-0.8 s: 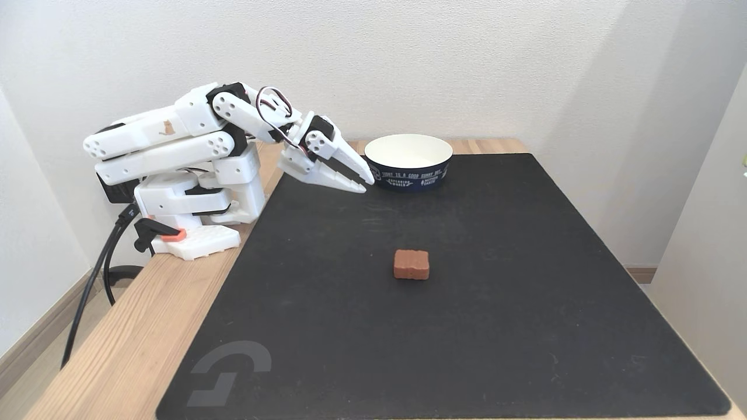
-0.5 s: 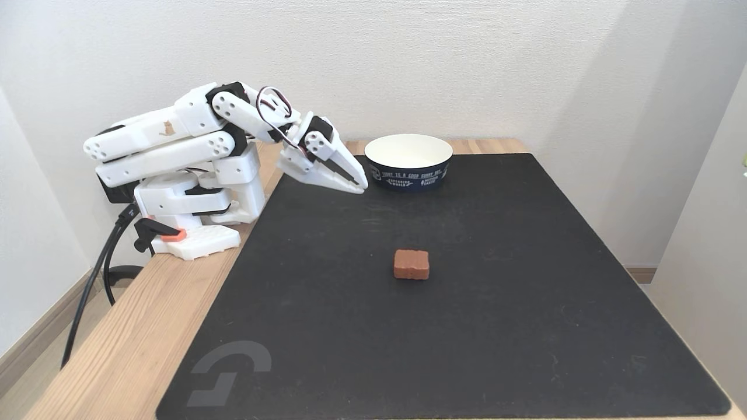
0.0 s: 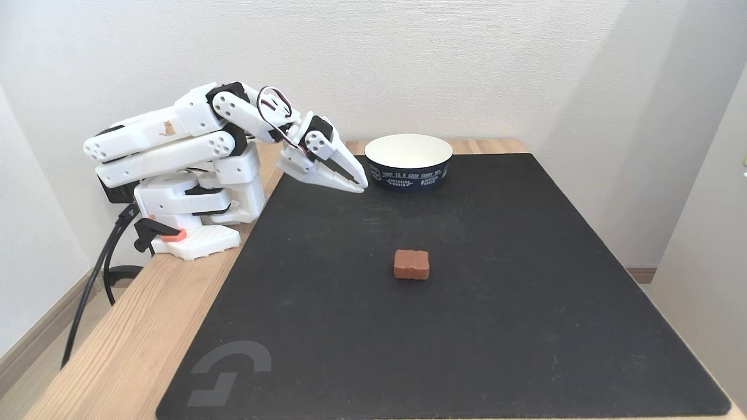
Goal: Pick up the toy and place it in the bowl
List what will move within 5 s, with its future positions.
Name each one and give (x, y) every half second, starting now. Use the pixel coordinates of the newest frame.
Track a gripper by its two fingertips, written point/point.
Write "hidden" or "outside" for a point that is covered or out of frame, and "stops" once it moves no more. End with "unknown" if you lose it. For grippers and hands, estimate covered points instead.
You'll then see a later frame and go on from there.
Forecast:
brown toy block: (411, 265) (411, 265) (411, 265) (411, 265) (411, 265) (411, 265) (411, 265) (413, 264) (415, 263) (417, 262) (410, 214)
white robot gripper: (363, 191)/(366, 187) (363, 191)/(383, 164) (363, 186)/(394, 143) (366, 195)/(416, 161) (367, 247)/(437, 233) (378, 269)/(446, 257) (391, 273)/(459, 268) (394, 271)/(454, 269) (396, 269)/(446, 268) (397, 267)/(438, 267) (395, 221)/(430, 213)

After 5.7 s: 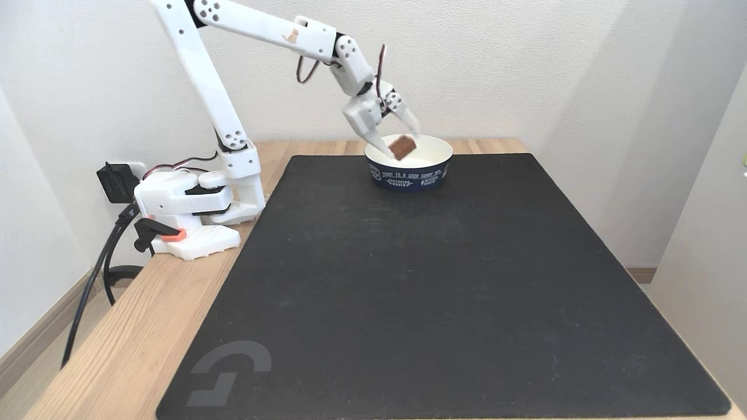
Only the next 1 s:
brown toy block: (402, 147) (406, 156) (410, 165)
white robot gripper: (392, 157)/(419, 136) (381, 169)/(398, 156) (369, 181)/(377, 175)

